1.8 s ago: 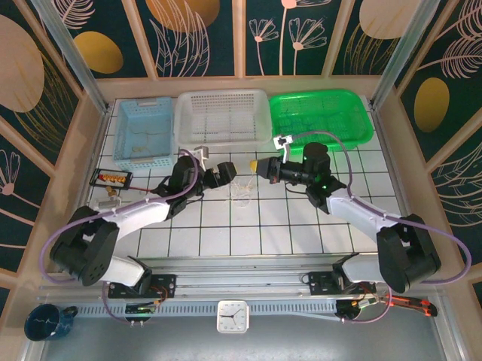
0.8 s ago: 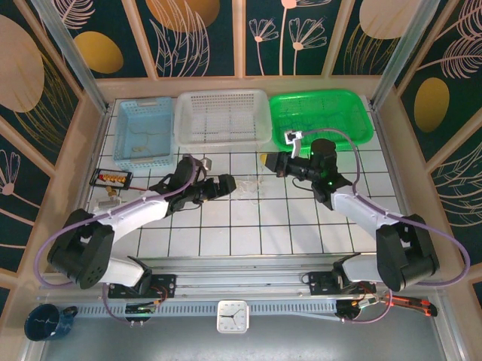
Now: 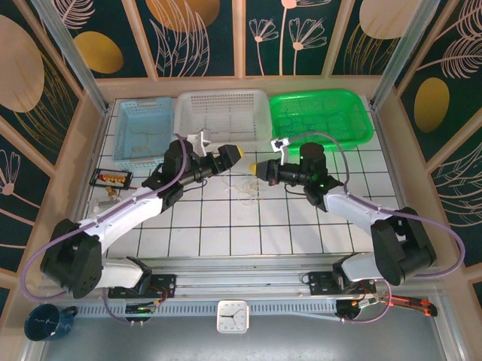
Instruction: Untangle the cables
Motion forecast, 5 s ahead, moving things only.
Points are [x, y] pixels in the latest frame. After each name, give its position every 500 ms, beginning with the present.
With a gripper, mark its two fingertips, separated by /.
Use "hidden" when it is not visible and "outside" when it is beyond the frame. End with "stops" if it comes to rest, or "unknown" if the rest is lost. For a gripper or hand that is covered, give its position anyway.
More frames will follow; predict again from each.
yellow cable: [249, 187] [247, 187] [245, 186] [243, 185] [241, 178] [241, 151] [219, 121] [171, 117] [148, 135] [148, 141] [148, 143]
robot's left gripper: [228, 159]/[241, 151] [237, 160]/[243, 155] [242, 157]/[242, 157] [240, 154]/[240, 154] [240, 152]/[240, 152] [241, 133]/[241, 133] [226, 104]/[226, 104] [155, 90]/[155, 90] [137, 110]/[141, 107] [130, 107]/[149, 92] [154, 132]/[170, 119]
robot's right gripper: [251, 168]/[251, 167] [246, 171]/[246, 171] [244, 171]/[246, 170] [244, 175]/[251, 172] [237, 176]/[245, 173] [243, 176]/[245, 175] [244, 181]/[251, 180] [244, 168]/[253, 166] [254, 164]/[264, 163] [256, 169]/[267, 169] [242, 180]/[252, 177]

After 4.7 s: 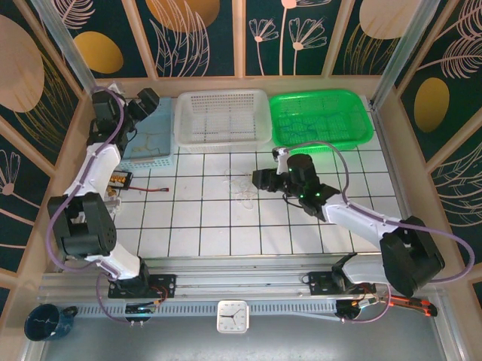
white cable: [241, 190] [241, 190] [242, 191] [242, 192] [243, 187] [243, 172] [244, 157] [244, 156] [245, 156] [244, 144] [242, 134]
long white cable: [243, 192] [243, 192] [243, 192] [243, 192] [244, 188] [246, 178] [248, 168] [248, 167] [248, 167] [247, 160] [246, 155]
thin white cable: [236, 187] [236, 187] [238, 188] [239, 190] [241, 188] [244, 180] [246, 171] [246, 171] [246, 170] [244, 167] [243, 164]
robot's left gripper: [134, 109]/[152, 94] [175, 149]/[190, 137] [215, 180]/[228, 176] [220, 186]/[230, 183] [226, 188]/[233, 186] [233, 173]/[233, 173] [238, 146]/[238, 146] [238, 144]/[238, 144] [240, 143]/[240, 143] [237, 130]/[237, 130] [230, 113]/[230, 113]
robot's right gripper: [253, 174]/[263, 173] [242, 182]/[252, 179] [249, 179]/[259, 178] [248, 178]/[258, 178] [250, 180]/[260, 180] [249, 180]/[259, 180] [250, 181]/[260, 181] [256, 172]/[267, 170] [237, 177]/[248, 173] [249, 177]/[250, 177] [255, 188]/[256, 188]

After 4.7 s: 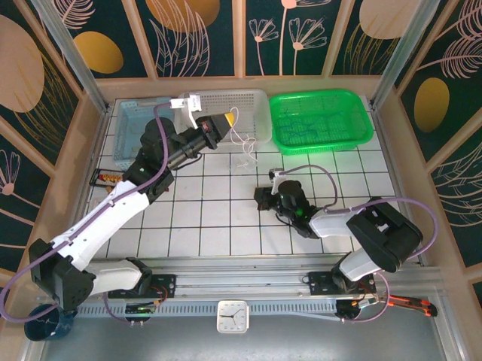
white cable: [242, 134] [242, 135] [243, 136] [243, 137] [242, 135] [240, 140] [239, 146] [238, 146] [239, 145] [241, 142] [244, 139]
long white cable: [246, 154] [247, 155] [248, 156] [249, 156] [251, 180] [248, 185] [245, 185] [245, 186] [246, 187] [250, 190] [254, 193]
thin white cable: [242, 164] [244, 164] [245, 165] [246, 165] [248, 184] [247, 190] stops
robot's right gripper: [255, 189]/[255, 189] [252, 182]/[261, 180] [251, 173]/[263, 168] [240, 160]/[243, 159] [247, 176]/[249, 176] [246, 180]/[255, 179] [252, 176]/[262, 174] [251, 166]/[262, 162] [247, 156]/[257, 152] [259, 160]/[259, 160] [265, 187]/[265, 187]

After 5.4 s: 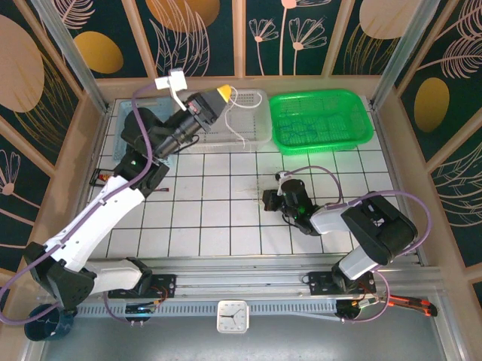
white cable: [238, 112] [230, 92] [221, 91] [228, 116] stops
long white cable: [257, 195] [257, 191] [258, 184] [261, 162] [263, 154] [267, 151] [265, 151] [260, 152] [257, 154] stops
robot's left gripper: [228, 87]/[228, 87] [222, 58]/[222, 58] [215, 66]/[215, 66] [205, 87]/[225, 83] [204, 96]/[223, 93] [224, 158]/[236, 157] [236, 163]/[245, 160] [238, 162]/[246, 158] [239, 162]/[247, 158] [243, 163]/[250, 160] [250, 166]/[253, 164]
robot's right gripper: [265, 193]/[265, 193] [264, 189]/[264, 189] [262, 173]/[263, 173] [263, 152]/[263, 152] [264, 147]/[265, 147] [271, 140]/[272, 140] [269, 139]/[270, 138] [261, 141]/[261, 141] [255, 143]/[256, 142] stops

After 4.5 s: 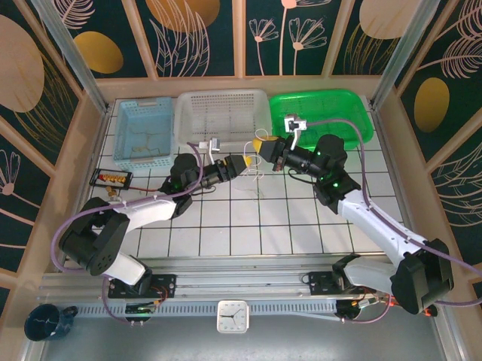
long white cable: [254, 156] [257, 157] [264, 150] [269, 145] [273, 142] [265, 146] [255, 150] [250, 150] [257, 150] [257, 133] [258, 121]
robot's left gripper: [243, 163]/[250, 160] [249, 166]/[253, 164] [251, 164]/[251, 164] [248, 169]/[252, 168] [241, 168]/[248, 170] [242, 166]/[249, 171] [244, 169]/[251, 175] [245, 171]/[252, 176] [250, 172]/[250, 172] [237, 180]/[237, 180] [223, 170]/[223, 170]
robot's right gripper: [254, 142]/[254, 142] [254, 141]/[254, 141] [269, 130]/[269, 130] [278, 121]/[278, 121] [277, 122]/[277, 122] [269, 128]/[269, 128] [258, 131]/[258, 131] [252, 131]/[252, 131] [260, 125]/[260, 125] [288, 95]/[289, 95] [289, 67]/[289, 67]

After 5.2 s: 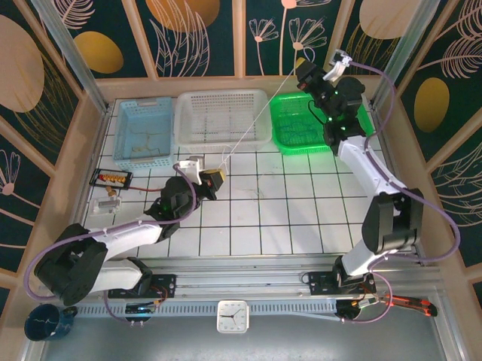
long white cable: [258, 117] [253, 110] [248, 103] [242, 96] [242, 112] [242, 119] [228, 119] stops
robot's left gripper: [221, 171]/[221, 171] [215, 137]/[215, 137] [210, 86]/[210, 86] [212, 78]/[212, 78] [200, 82]/[200, 82] [194, 92]/[194, 92] [188, 94]/[188, 94] [186, 101]/[204, 100] [179, 104]/[203, 102] [198, 158]/[217, 153] [200, 156]/[218, 149]
robot's right gripper: [300, 60]/[300, 60] [287, 62]/[287, 62] [258, 103]/[263, 106] [265, 119]/[274, 123] [276, 139]/[287, 142] [288, 140]/[300, 143] [295, 139]/[307, 141] [291, 143]/[303, 146] [270, 166]/[283, 168] [255, 188]/[269, 187] [257, 189]/[258, 189]

